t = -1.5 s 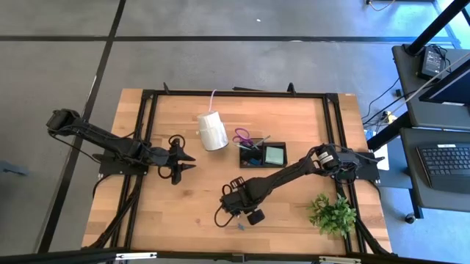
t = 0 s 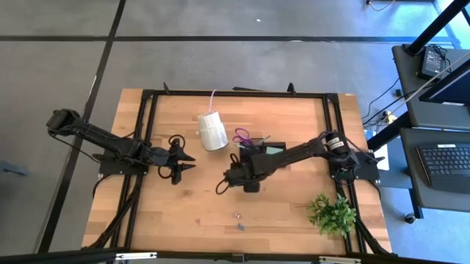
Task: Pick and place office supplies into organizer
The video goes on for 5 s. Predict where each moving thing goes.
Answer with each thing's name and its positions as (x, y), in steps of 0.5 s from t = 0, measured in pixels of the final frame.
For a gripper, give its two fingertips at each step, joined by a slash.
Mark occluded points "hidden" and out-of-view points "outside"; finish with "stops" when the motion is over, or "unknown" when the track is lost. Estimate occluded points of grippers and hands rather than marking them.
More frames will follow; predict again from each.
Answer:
robot's right gripper: (248, 167)/(249, 164) (256, 163)/(256, 161) (256, 164)/(257, 161) (254, 166)/(255, 160) (235, 186)/(236, 179) (231, 225)/(230, 217) (240, 229)/(240, 222) (241, 232)/(240, 225) (240, 237)/(238, 229) (243, 235)/(241, 228) (244, 233)/(243, 226)

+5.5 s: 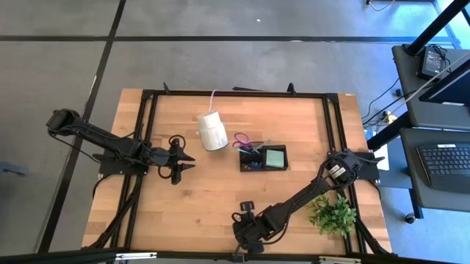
robot's right gripper: (243, 232)/(241, 226) (246, 231)/(245, 226) (246, 230)/(245, 227) (250, 229)/(250, 226) (246, 194)/(246, 191) (247, 174)/(247, 171) (249, 166)/(249, 164) (251, 169)/(251, 166) (250, 164)/(251, 161) stops

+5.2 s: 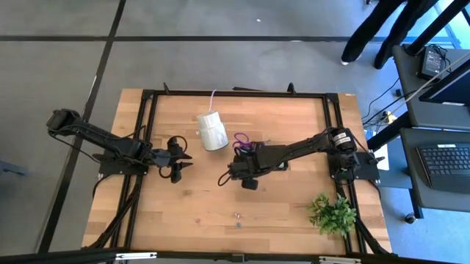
robot's right gripper: (249, 167)/(250, 162) (236, 199)/(236, 193) (233, 230)/(230, 223) (237, 234)/(235, 228) (240, 231)/(237, 225) (240, 228)/(238, 223) stops

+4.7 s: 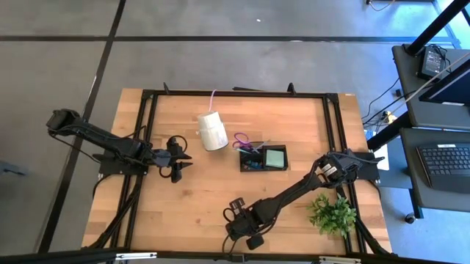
robot's right gripper: (239, 227)/(238, 225) (239, 220)/(239, 218) (247, 177)/(247, 174) (255, 166)/(255, 163) (256, 166)/(257, 163) (256, 167)/(256, 162) (238, 188)/(239, 182) (238, 214)/(239, 208) (239, 222)/(240, 216) (236, 224)/(237, 218) (237, 220)/(237, 214)

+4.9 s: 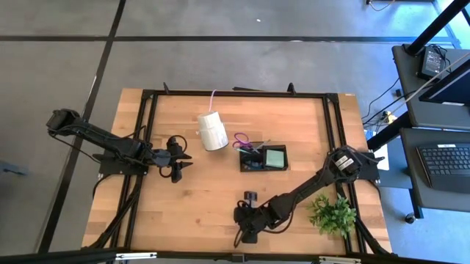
robot's right gripper: (237, 220)/(237, 214) (237, 221)/(238, 212) (238, 223)/(238, 213) (238, 221)/(238, 213) (238, 220)/(239, 213) (239, 221)/(239, 213) (239, 219)/(239, 215) (240, 218)/(240, 215) (249, 201)/(250, 198) (249, 168)/(250, 166) (248, 160)/(249, 158)

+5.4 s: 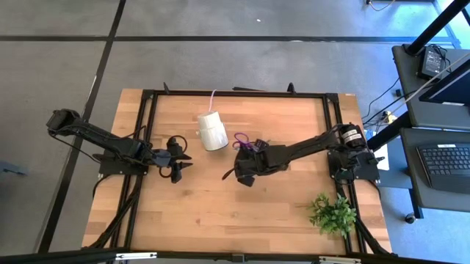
robot's right gripper: (246, 161)/(247, 159) (247, 161)/(248, 159) (247, 162)/(248, 159) (247, 162)/(248, 159) (247, 162)/(248, 159) (247, 162)/(248, 159) (246, 163)/(249, 159) (245, 167)/(249, 160) (233, 191)/(234, 181) (232, 213)/(230, 203) (236, 225)/(232, 216)

